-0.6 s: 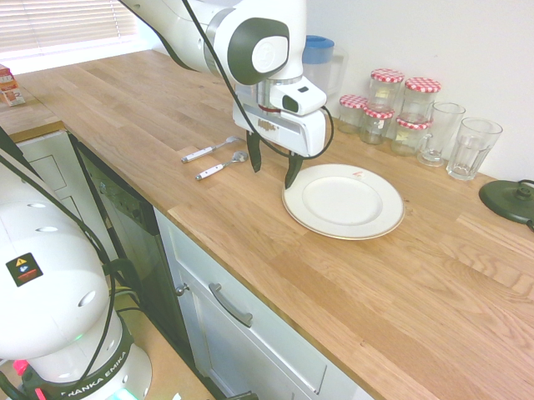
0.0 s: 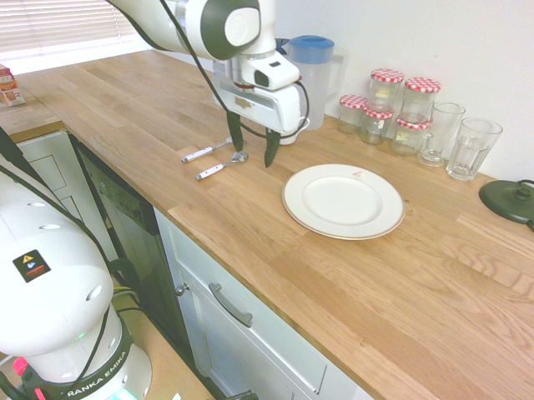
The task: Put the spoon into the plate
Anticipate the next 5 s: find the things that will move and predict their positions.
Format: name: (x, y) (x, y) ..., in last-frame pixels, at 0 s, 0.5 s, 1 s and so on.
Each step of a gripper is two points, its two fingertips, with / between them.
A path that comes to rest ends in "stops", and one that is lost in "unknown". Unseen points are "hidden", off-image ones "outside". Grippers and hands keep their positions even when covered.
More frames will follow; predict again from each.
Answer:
white-handled spoon: (223, 165) (223, 165) (223, 165) (223, 165) (223, 165) (223, 161) (224, 156) (241, 122) (311, 163) (330, 183) (341, 199)
robot gripper: (239, 152)/(267, 167) (221, 157)/(247, 171) (203, 162)/(227, 176) (199, 165)/(220, 177) (202, 168)/(213, 174) (206, 165)/(213, 170) (208, 161)/(214, 166) (226, 129)/(232, 133) (296, 173)/(302, 177) (315, 192)/(323, 197) (325, 207)/(335, 213)

